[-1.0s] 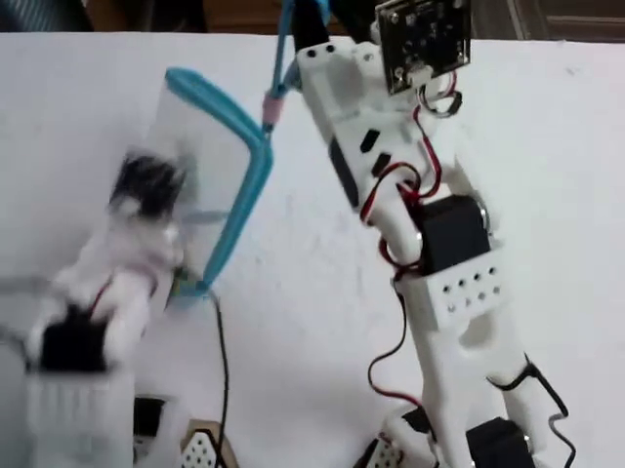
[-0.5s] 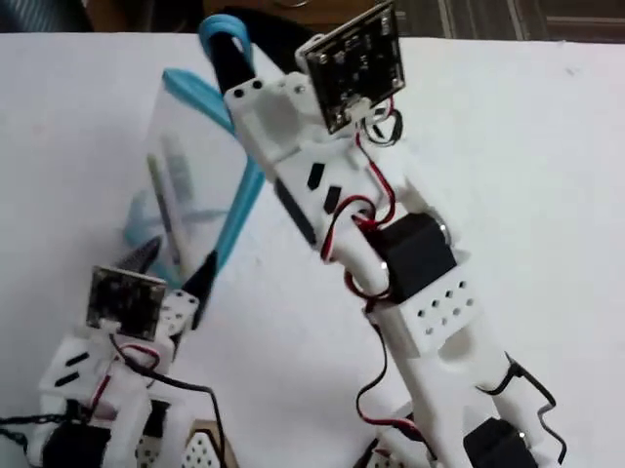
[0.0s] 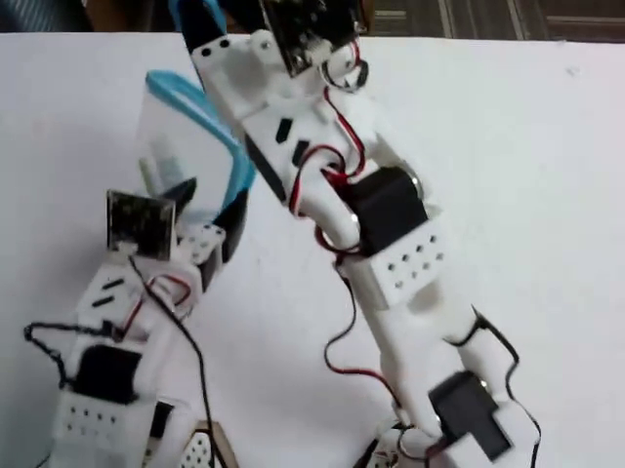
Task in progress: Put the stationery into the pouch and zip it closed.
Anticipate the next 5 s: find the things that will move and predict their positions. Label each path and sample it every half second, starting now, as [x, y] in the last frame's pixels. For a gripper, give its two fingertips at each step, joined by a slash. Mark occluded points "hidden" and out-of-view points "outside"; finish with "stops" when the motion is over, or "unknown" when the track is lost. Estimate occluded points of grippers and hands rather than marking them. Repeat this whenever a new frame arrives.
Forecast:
clear pouch with blue zipper: [181, 183] [171, 185] [143, 182] [135, 196] [155, 233] [168, 235] [181, 238] [231, 224] [291, 205] stops
left gripper: [195, 178]/[245, 189] [206, 164]/[241, 167] [131, 169]/[140, 169] [122, 202]/[130, 202] [125, 239]/[134, 240] [133, 257]/[142, 260] [142, 276]/[150, 280] [122, 267]/[130, 269] [96, 251]/[103, 251] [126, 246]/[133, 245] [145, 246]/[153, 245]
right gripper: outside outside outside outside outside outside outside outside [317, 47]/[325, 43] [329, 107]/[345, 97] [349, 162]/[372, 149]

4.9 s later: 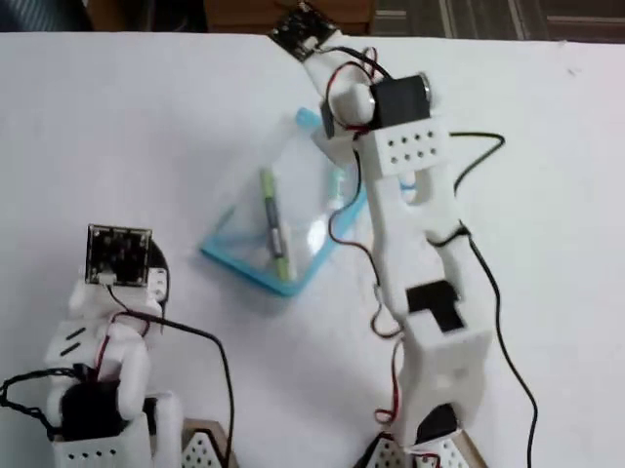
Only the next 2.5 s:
left gripper: [144, 243]/[151, 242] [150, 260]/[158, 260] [155, 274]/[163, 274] [158, 292]/[166, 292] [160, 306]/[168, 307] [161, 312]/[169, 313]
right gripper: [342, 152]/[365, 137] [375, 203]/[397, 193] [397, 263]/[415, 256] [393, 303]/[402, 299] [391, 318]/[399, 315] [391, 320]/[399, 317]

